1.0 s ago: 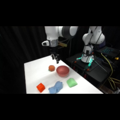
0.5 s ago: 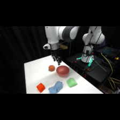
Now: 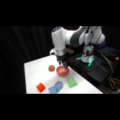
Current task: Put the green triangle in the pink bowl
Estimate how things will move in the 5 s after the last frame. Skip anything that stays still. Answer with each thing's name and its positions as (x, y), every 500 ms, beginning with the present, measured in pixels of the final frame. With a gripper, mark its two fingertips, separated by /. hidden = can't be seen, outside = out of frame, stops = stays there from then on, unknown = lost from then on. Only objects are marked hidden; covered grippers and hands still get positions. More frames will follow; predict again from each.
green triangular block: (72, 82) (72, 82) (72, 82) (72, 83) (72, 83) (72, 83) (70, 81) (67, 76) (64, 72) (63, 69) (64, 68)
gripper: (60, 64)/(65, 69) (64, 69)/(71, 74) (65, 75)/(72, 81) (66, 78)/(73, 83) (70, 79)/(76, 85) (71, 81)/(74, 84) (69, 80)/(73, 83) (67, 77)/(70, 80) (63, 70)/(65, 73) (61, 66)/(63, 68) (63, 66)/(65, 68)

